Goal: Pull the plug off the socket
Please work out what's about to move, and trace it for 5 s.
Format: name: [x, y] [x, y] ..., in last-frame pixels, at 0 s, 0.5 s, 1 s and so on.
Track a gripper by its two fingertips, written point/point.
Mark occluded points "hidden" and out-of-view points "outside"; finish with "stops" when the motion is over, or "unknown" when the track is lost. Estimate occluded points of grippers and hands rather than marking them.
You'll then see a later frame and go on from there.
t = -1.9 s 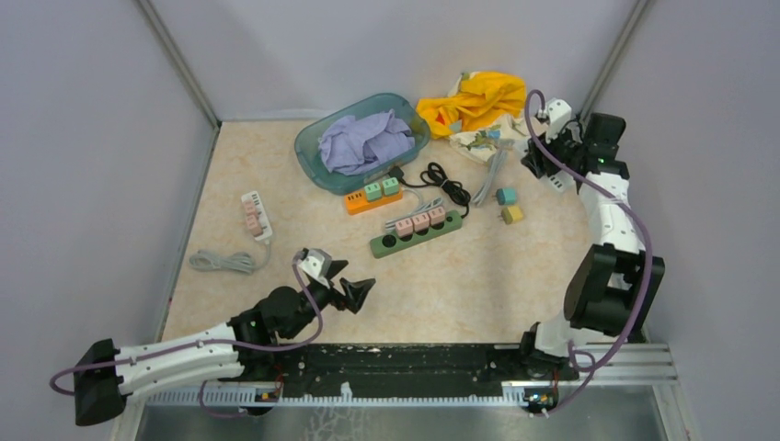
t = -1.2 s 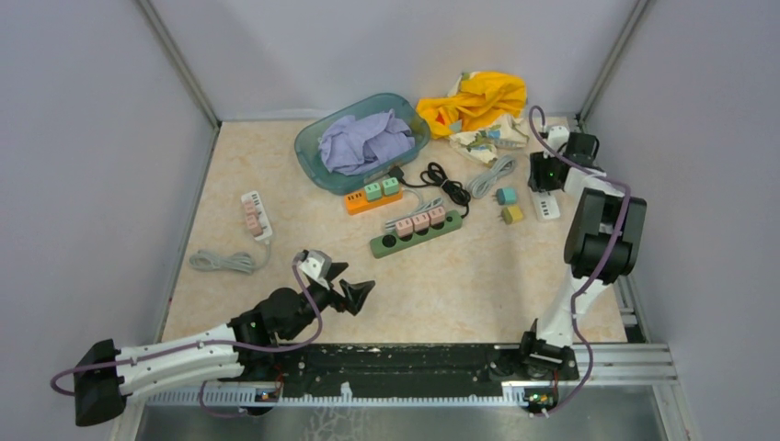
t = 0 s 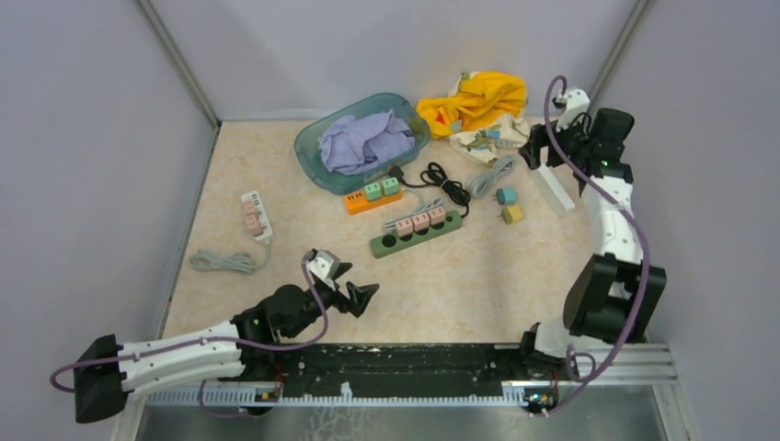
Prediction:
green power strip: [417, 233] [417, 233] [417, 233] [417, 233] [417, 233] [417, 233] [418, 238] [424, 267] [435, 284] stops
pink plug adapter: [436, 216] [436, 216] [436, 216] [436, 216] [436, 216] [436, 216] [437, 220] [446, 250] [457, 270] stops
pink plug adapter: [420, 222] [420, 222] [420, 222] [420, 222] [420, 222] [420, 222] [421, 226] [429, 256] [439, 275] stops
pink plug adapter: [405, 227] [405, 227] [405, 227] [405, 227] [405, 227] [405, 227] [406, 232] [413, 262] [422, 279] stops
black power cord: [441, 185] [441, 185] [441, 185] [441, 185] [441, 185] [441, 185] [443, 188] [456, 209] [471, 226] stops
robot's left gripper: [352, 264]/[377, 283] [356, 258]/[382, 282] [362, 234]/[386, 252] [371, 228]/[393, 247] [372, 233]/[391, 253] [378, 238]/[389, 252] [379, 245]/[387, 258] [386, 274]/[392, 289] [396, 292]/[401, 308] [391, 271]/[405, 304] [380, 262]/[397, 295]
robot's right gripper: [520, 150]/[547, 140] [492, 184]/[510, 167] [485, 202]/[499, 185] [484, 204]/[497, 186] [484, 203]/[497, 185] [484, 204]/[497, 186] [484, 204]/[497, 186] [483, 206]/[495, 188] [480, 218]/[489, 196] [474, 228]/[482, 204] [473, 234]/[480, 208]

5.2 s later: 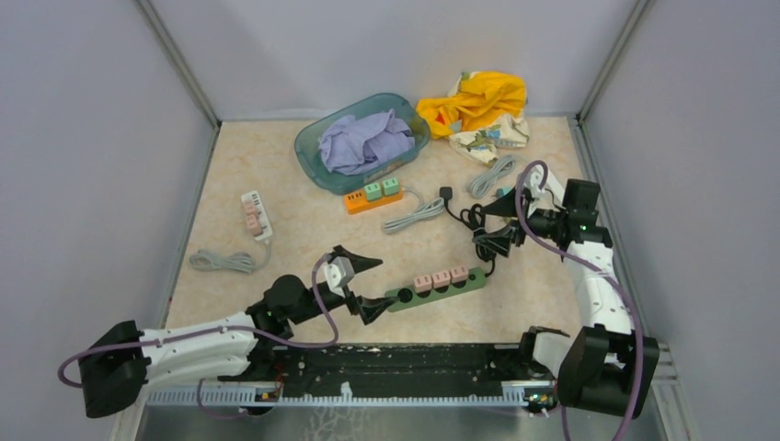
green power strip: [436, 289] [436, 289] [436, 289] [436, 289] [436, 289] [436, 289] [427, 298] stops
pink plug adapter: [459, 274] [459, 274] [459, 274] [459, 274] [459, 274] [459, 274] [448, 283] stops
pink plug adapter: [441, 279] [441, 279] [441, 279] [441, 279] [441, 279] [441, 279] [431, 288] stops
pink plug adapter: [423, 284] [423, 284] [423, 284] [423, 284] [423, 284] [423, 284] [412, 293] stops
robot's left gripper: [383, 263]/[399, 297] [386, 266]/[401, 300] [387, 268]/[402, 301] [388, 269]/[402, 302] [389, 269]/[403, 302] [391, 272]/[405, 305] [400, 272]/[411, 307] [419, 272]/[428, 302] [424, 285]/[426, 295] stops
robot's right gripper: [472, 237]/[479, 210] [467, 250]/[473, 218] [464, 266]/[465, 233] [461, 277]/[456, 252] [458, 284]/[453, 267] [456, 280]/[453, 270] [446, 288]/[443, 279] stops

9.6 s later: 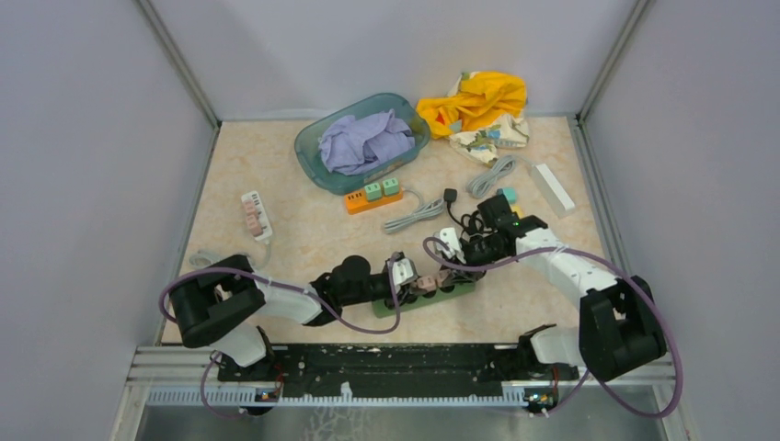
pink plug adapter: [445, 278] [444, 280] [445, 279] [447, 271] [467, 232] [490, 226] [513, 220] [518, 224] [518, 230] stops
robot's left gripper: [422, 280]/[425, 289] [422, 282]/[425, 291] [421, 283]/[424, 292] [421, 283]/[424, 292] [415, 280]/[424, 304] [409, 264]/[422, 297] [394, 268]/[408, 301] stops
robot's right gripper: [441, 281]/[439, 272] [440, 287]/[437, 278] [442, 281]/[439, 272] [441, 274]/[439, 265] [464, 225]/[467, 217] [501, 201]/[508, 199] [513, 211]/[520, 211] [515, 217]/[522, 218] [513, 222]/[529, 223] [513, 204]/[529, 198] [472, 229]/[479, 209]

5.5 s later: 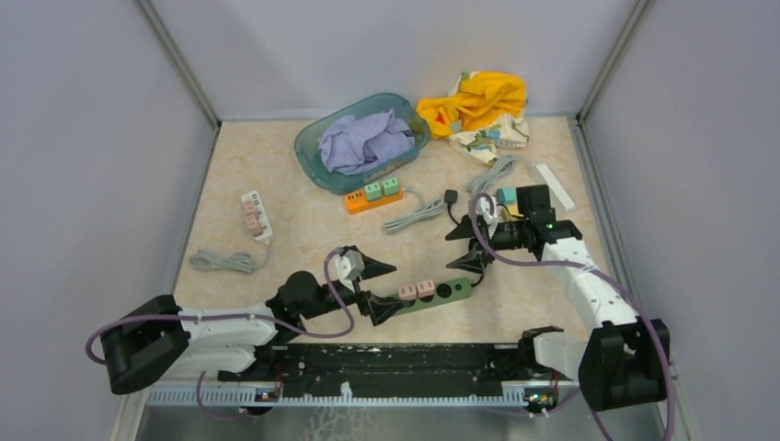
robot's left gripper: [396, 269]/[409, 300] [392, 269]/[406, 299] [390, 270]/[405, 299] [390, 273]/[405, 302] [391, 279]/[404, 306] [405, 279]/[412, 296] [411, 287]/[414, 295] stops
robot's right gripper: [445, 264]/[444, 239] [436, 283]/[431, 257] [432, 296]/[425, 270] [424, 299]/[418, 276] [420, 293]/[418, 285] stops

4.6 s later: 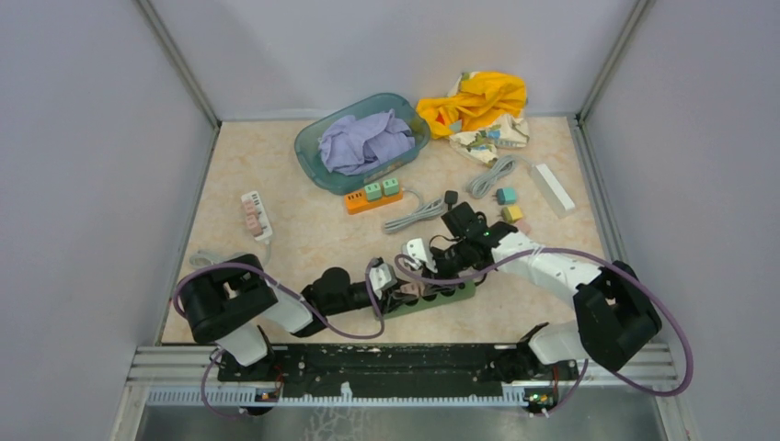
pink plug adapter: [429, 286] [428, 285] [431, 285] [430, 286] [433, 285] [433, 280] hidden hidden hidden hidden [536, 225]
robot's right gripper: [423, 291]/[421, 282] [422, 289]/[420, 281] [423, 292]/[421, 284] [426, 290]/[424, 282] [427, 292]/[425, 284] [424, 291]/[421, 283] [441, 258]/[440, 249] [486, 211]/[491, 204] [522, 198]/[530, 196] [535, 208]/[544, 208] [532, 214]/[548, 213]

